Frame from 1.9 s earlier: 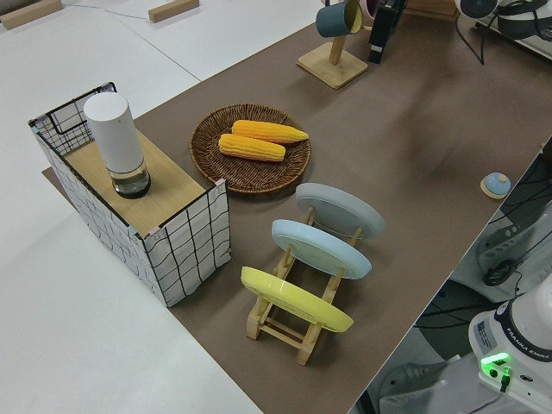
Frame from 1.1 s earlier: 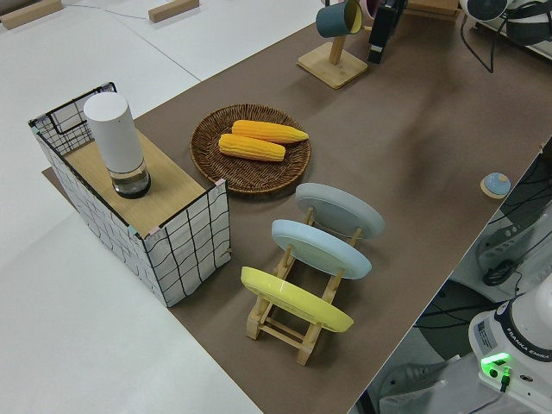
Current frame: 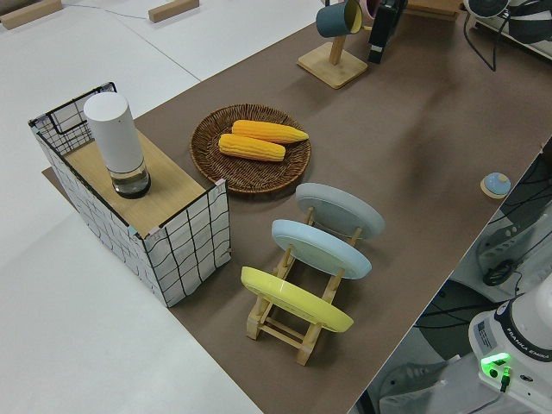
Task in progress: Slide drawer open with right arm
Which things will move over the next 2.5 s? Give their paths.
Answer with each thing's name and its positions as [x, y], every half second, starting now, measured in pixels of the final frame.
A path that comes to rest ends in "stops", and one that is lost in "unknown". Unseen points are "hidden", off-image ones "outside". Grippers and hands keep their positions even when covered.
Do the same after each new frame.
wooden drawer: [447, 3] [457, 3] [467, 4] stops

